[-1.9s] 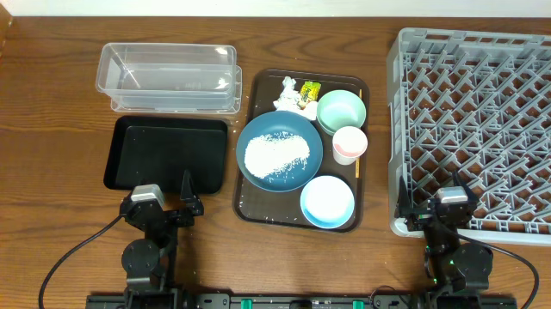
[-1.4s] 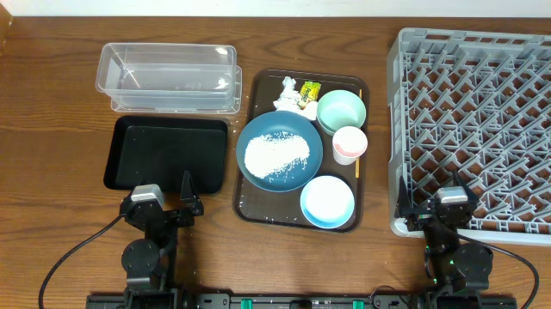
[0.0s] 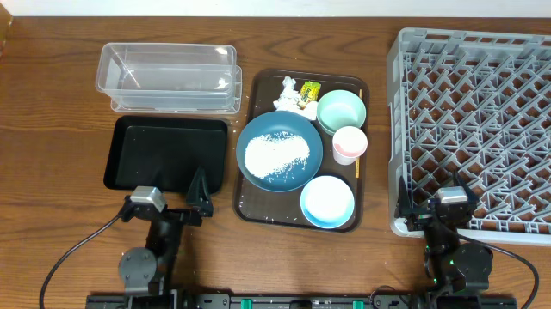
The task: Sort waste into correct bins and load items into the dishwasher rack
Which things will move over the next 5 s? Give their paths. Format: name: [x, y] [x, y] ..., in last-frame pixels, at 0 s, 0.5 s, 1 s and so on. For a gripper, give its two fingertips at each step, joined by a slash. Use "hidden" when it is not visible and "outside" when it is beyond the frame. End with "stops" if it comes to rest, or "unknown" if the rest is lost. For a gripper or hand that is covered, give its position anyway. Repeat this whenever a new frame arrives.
left gripper: [155, 170]/[201, 167] [161, 152]/[208, 155] [207, 103]/[237, 114] [266, 97]/[291, 111] [294, 118]/[319, 131] [304, 136]/[327, 147] [308, 146]/[330, 155] [307, 150]/[328, 158] [306, 153]/[326, 161] [307, 154]/[325, 161] [311, 157]/[322, 161]

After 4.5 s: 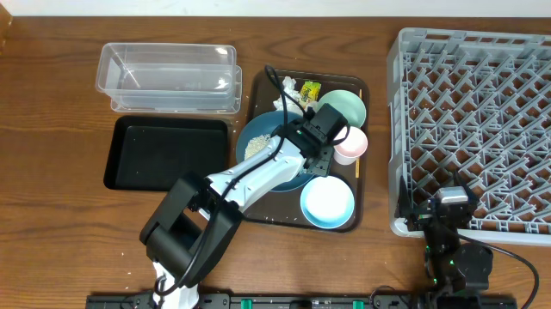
dark blue plate: [279, 151] [278, 151] [277, 150] [276, 149] [276, 147] [274, 141] [254, 135] [213, 136] [193, 139] [182, 138] [179, 144]
white rice: [275, 154] [275, 154] [274, 153] [273, 152] [275, 152] [273, 145] [249, 137] [204, 144] [183, 149] [170, 153] [168, 165]
left gripper: [307, 154]/[325, 161] [311, 157]/[322, 161] [315, 159]/[320, 161] [314, 158]/[318, 160] [313, 155]/[318, 157] [310, 149]/[315, 151] [286, 136]/[291, 139] [239, 119]/[242, 123] [208, 110]/[211, 113] [185, 110]/[188, 113] [175, 117]/[176, 120]

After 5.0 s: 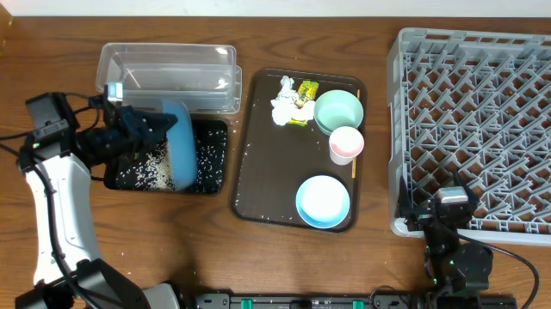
dark blue plate: [179, 144] [184, 135] [169, 136] [164, 140] [162, 136] [160, 135] [189, 137] [225, 138] [261, 140] [276, 147] [274, 153]
left gripper: [175, 117]/[176, 120] [174, 112]/[176, 115] [152, 112]/[154, 116] [147, 114]/[149, 118] [146, 113]/[148, 116] [146, 113]/[148, 117] [187, 122]/[189, 125] [238, 132]/[241, 136] [289, 143]/[293, 146] [308, 154]/[313, 158] [304, 158]/[314, 163]

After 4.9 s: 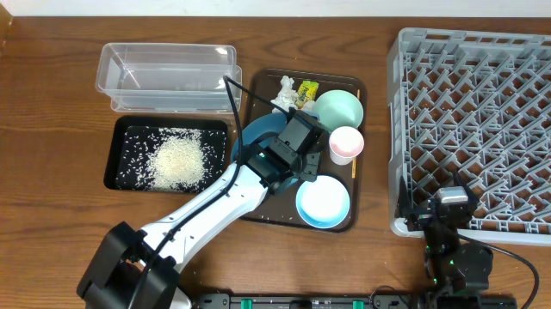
crumpled white napkin: [290, 102] [290, 102] [290, 102] [290, 102] [290, 102] [291, 103] [285, 98] [269, 67] [199, 48] [192, 78] [191, 89]
left gripper: [305, 159]/[313, 163] [300, 157]/[318, 164] [271, 140]/[293, 149] [267, 66]/[291, 71] [269, 92]/[290, 96] [282, 100]/[293, 102] [284, 96]/[290, 98] [264, 65]/[270, 67] [194, 49]/[200, 50] [172, 60]/[197, 60] [193, 61]/[220, 62]

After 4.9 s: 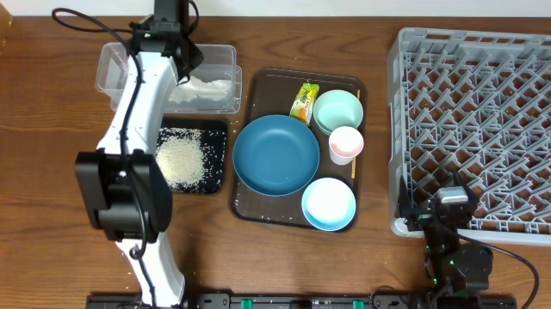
left gripper: [173, 59]/[201, 60] [272, 68]/[295, 71] [280, 86]/[301, 91] [288, 101]/[308, 107] [293, 106]/[310, 112] [297, 108]/[307, 111] [294, 105]/[308, 109] [292, 99]/[311, 104] [294, 105]/[313, 111] [297, 110]/[311, 115] [298, 111]/[306, 114]

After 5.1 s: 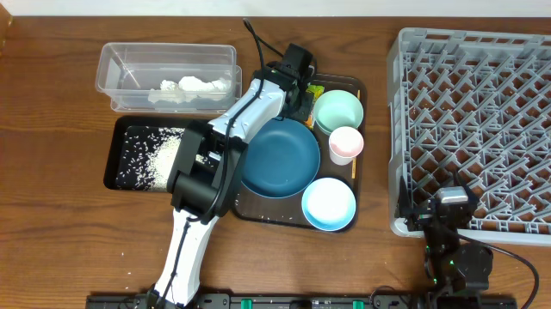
left gripper: [299, 112]/[305, 114] [293, 107]/[300, 110] [211, 56]/[231, 60] [96, 56]/[112, 76] [76, 58]/[95, 81] stops
right gripper: [402, 177]/[455, 172] [402, 177]/[455, 172] [402, 177]/[455, 172] [402, 177]/[455, 172] [405, 182]/[464, 173] [411, 195]/[481, 176] [398, 192]/[460, 167] [356, 164]/[384, 138] [314, 136]/[307, 109] [269, 144]/[250, 120] [238, 181]/[220, 167]

